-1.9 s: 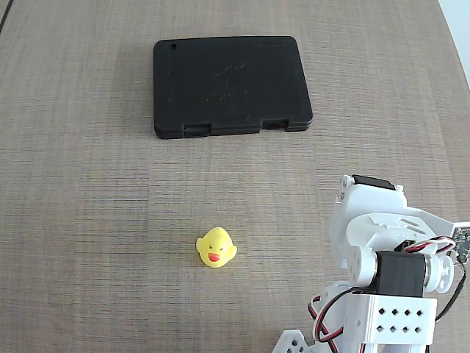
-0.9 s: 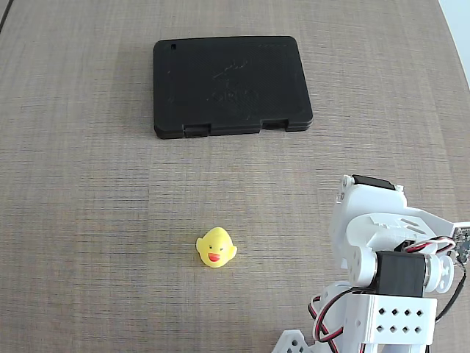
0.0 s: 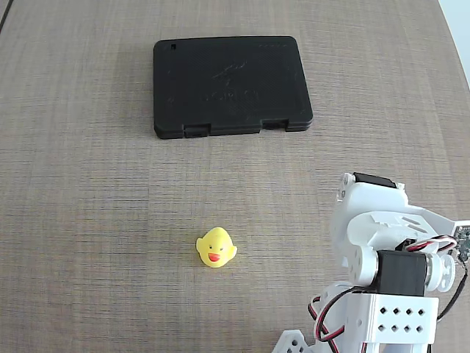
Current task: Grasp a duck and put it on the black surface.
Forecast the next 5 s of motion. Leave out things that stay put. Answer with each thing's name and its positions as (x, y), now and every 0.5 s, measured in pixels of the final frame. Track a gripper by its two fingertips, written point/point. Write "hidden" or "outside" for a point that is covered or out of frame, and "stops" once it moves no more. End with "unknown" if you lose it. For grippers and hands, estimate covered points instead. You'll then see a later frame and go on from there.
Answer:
yellow rubber duck: (216, 247) (216, 247) (216, 247) (216, 247) (216, 247) (216, 247) (209, 241) (211, 240) (221, 240) (233, 240) (244, 221)
gripper: (350, 192)/(350, 192) (295, 146)/(295, 146) (235, 167)/(223, 155) (234, 207)/(198, 193) (251, 235)/(215, 222) (253, 241)/(217, 228) (244, 256)/(206, 247) (253, 244)/(216, 231) (253, 241)/(230, 233) (253, 238)/(249, 236) (252, 221)/(248, 219)

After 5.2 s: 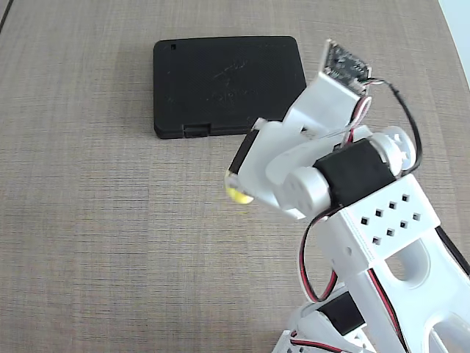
yellow rubber duck: (245, 184) (303, 93) (280, 71) (254, 71) (228, 70) (215, 68) stops
gripper: (256, 177)/(252, 175) (319, 93)/(317, 89) (292, 74)/(291, 70) (246, 66)/(245, 62) (239, 79)/(238, 75) (246, 80)/(240, 60) (307, 90)/(306, 78) (317, 135)/(317, 135) (337, 168)/(337, 167) (349, 202)/(349, 202) (345, 221)/(345, 221)

